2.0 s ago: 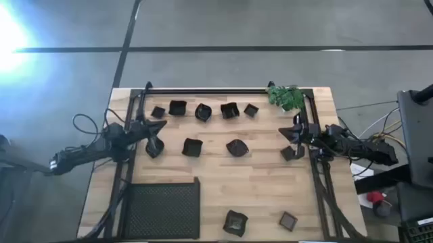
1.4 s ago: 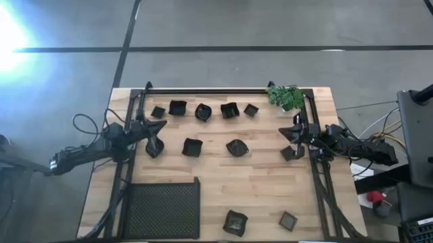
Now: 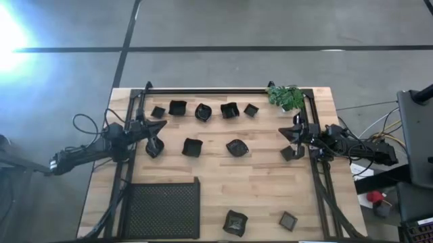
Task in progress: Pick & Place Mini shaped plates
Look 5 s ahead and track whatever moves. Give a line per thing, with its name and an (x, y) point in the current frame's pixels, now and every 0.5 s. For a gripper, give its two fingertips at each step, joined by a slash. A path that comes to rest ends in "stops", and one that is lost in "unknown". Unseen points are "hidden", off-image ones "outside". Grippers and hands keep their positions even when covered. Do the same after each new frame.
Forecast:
robot's left gripper: (170, 124)/(170, 124) (170, 124)/(170, 124) (170, 124)/(170, 124) (170, 123)/(170, 123) (169, 121)/(169, 121) (169, 121)/(169, 121) (165, 117)/(165, 117) (166, 118)/(166, 118) (171, 120)/(171, 120) (175, 113)/(176, 115) (172, 109)/(175, 110)

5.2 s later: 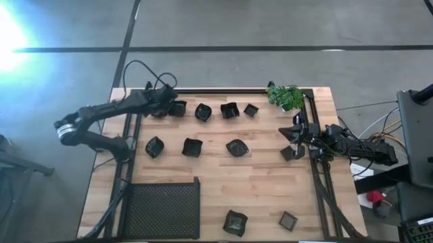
black wavy square dish: (177, 108) (177, 108) (177, 108) (177, 108) (177, 108) (171, 103) (166, 113) (166, 141) (164, 165) (161, 189) (154, 210)
robot's left gripper: (169, 109)/(173, 109) (168, 109)/(172, 110) (169, 108)/(172, 108) (169, 110)/(172, 110) (170, 110)/(170, 110) (163, 103)/(163, 103) (157, 114)/(157, 114) (159, 138)/(159, 138) (158, 157)/(158, 157) (156, 185)/(156, 185) (151, 201)/(151, 201)

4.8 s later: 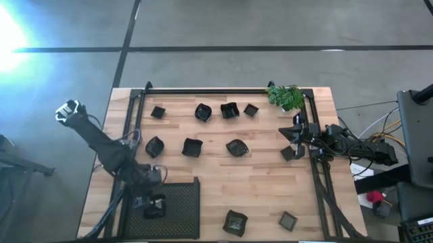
black wavy square dish: (156, 205) (152, 215) (148, 220) (145, 223) (142, 225) stops
robot's left gripper: (153, 198)/(153, 198) (151, 207)/(151, 207) (147, 212)/(147, 212) (145, 214)/(145, 214) (143, 215)/(143, 215) (143, 215)/(143, 217) (143, 215)/(143, 217) (161, 190)/(162, 192) (168, 162)/(169, 164) (164, 146)/(166, 147) (161, 140)/(163, 140)
robot's right gripper: (279, 129)/(279, 129) (279, 129)/(279, 129) (279, 129)/(279, 129) (279, 129)/(279, 129) (279, 129)/(279, 129) (279, 129)/(279, 129) (279, 129)/(279, 129) (281, 127)/(281, 127) (287, 120)/(287, 120) (283, 116)/(283, 116) (273, 116)/(273, 116)

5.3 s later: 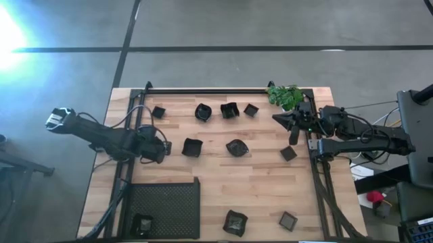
robot's left gripper: (159, 143)/(161, 143) (162, 146)/(164, 146) (163, 147)/(164, 147) (163, 147)/(164, 147) (162, 147)/(164, 148) (162, 147)/(163, 147) (162, 147)/(163, 147) (160, 147)/(164, 148) (161, 149)/(164, 150) (160, 150)/(163, 151) (160, 153)/(160, 153)

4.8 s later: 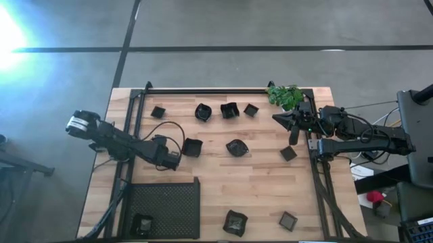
black rounded mini dish: (158, 145) (160, 144) (161, 157) (154, 192) (147, 216) (143, 223) stops
robot's left gripper: (160, 152)/(161, 152) (159, 153)/(159, 153) (169, 158)/(169, 158) (167, 185)/(167, 185) (162, 203)/(162, 203) (160, 205)/(160, 205) (160, 204)/(160, 205) (160, 202)/(160, 206) (162, 203)/(163, 206) (177, 176)/(178, 179) (177, 172)/(179, 175)
robot's right gripper: (272, 116)/(272, 116) (272, 116)/(272, 116) (272, 117)/(272, 117) (272, 117)/(272, 117) (272, 117)/(272, 117) (271, 117)/(272, 117) (271, 118)/(271, 118) (271, 118)/(271, 118) (271, 118)/(271, 118) (271, 122)/(271, 122) (281, 140)/(281, 140)

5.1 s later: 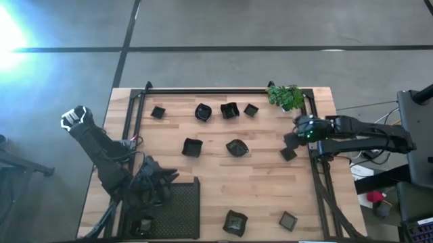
robot's right gripper: (284, 142)/(284, 142) (287, 148)/(287, 148) (283, 152)/(286, 150) (282, 154)/(285, 153) (281, 155)/(283, 154) (280, 154)/(282, 153) (278, 155)/(280, 154) (278, 155)/(280, 154) (280, 156)/(282, 155) (281, 155)/(281, 154) (273, 149)/(273, 149)

